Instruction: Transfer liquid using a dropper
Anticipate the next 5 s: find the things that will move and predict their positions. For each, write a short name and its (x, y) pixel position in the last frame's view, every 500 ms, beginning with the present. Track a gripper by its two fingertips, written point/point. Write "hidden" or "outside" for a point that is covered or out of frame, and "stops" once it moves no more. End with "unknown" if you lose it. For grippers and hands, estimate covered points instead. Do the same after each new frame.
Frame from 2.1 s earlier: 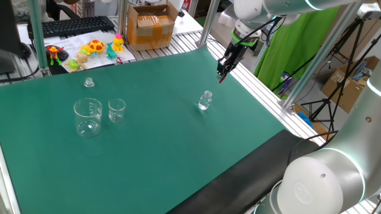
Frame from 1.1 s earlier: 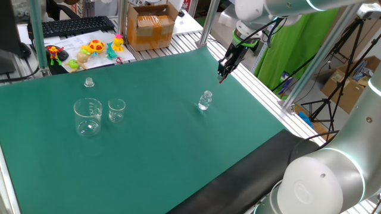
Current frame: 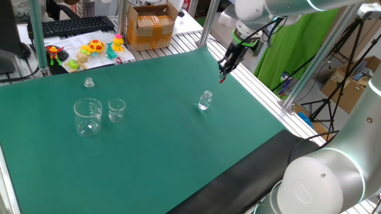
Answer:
glass dropper with red bulb: (214, 91) (214, 86) (213, 82) (210, 75) (206, 68) (200, 66) (195, 64) (195, 64) (195, 64) (192, 64) (181, 66)
gripper: (222, 77)/(222, 77) (221, 73)/(221, 73) (219, 66)/(219, 66) (215, 57)/(215, 57) (211, 53)/(211, 53) (201, 51)/(202, 51) (199, 49)/(199, 49) (199, 50)/(199, 50) (199, 50)/(199, 49) (197, 50)/(197, 50) (187, 51)/(187, 51)

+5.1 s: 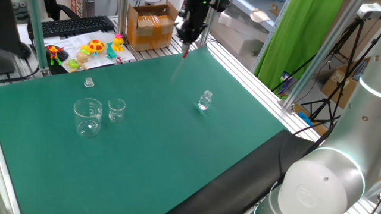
glass dropper with red bulb: (179, 66) (167, 70) (161, 75) (157, 80) (154, 80) (152, 80) (149, 80) (141, 81) (132, 81) (127, 83) (124, 87)
gripper: (184, 51)/(184, 51) (172, 55)/(172, 55) (162, 63)/(162, 63) (161, 65)/(161, 65) (162, 65)/(162, 65) (162, 66)/(162, 66) (153, 67)/(154, 67) (144, 68)/(144, 68) (136, 66)/(137, 66) (134, 66)/(134, 66) (129, 69)/(130, 69)

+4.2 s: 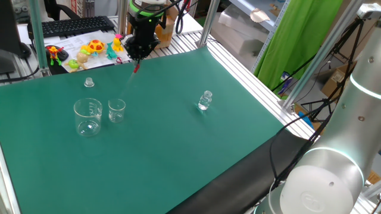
glass dropper with red bulb: (129, 81) (126, 85) (123, 88) (121, 91) (120, 93) (120, 94) (122, 100) (124, 106) stops
gripper: (134, 66)/(135, 66) (131, 65)/(132, 65) (128, 72)/(129, 72) (125, 77)/(125, 77) (124, 80)/(124, 80) (124, 81)/(125, 81) (118, 81)/(128, 79) (114, 79)/(135, 74) (134, 87)/(149, 83) (139, 92)/(145, 90) (133, 97)/(143, 94)

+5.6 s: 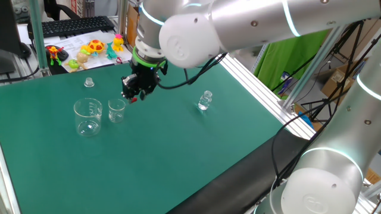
gripper: (129, 102)/(139, 100) (127, 104)/(135, 102) (125, 102)/(133, 100) (125, 103)/(135, 100) (126, 102)/(133, 100) (126, 102)/(136, 99) (129, 101)/(132, 100) (131, 101)/(131, 101) (130, 101)/(132, 101) (125, 98)/(138, 95) (127, 87)/(146, 82)

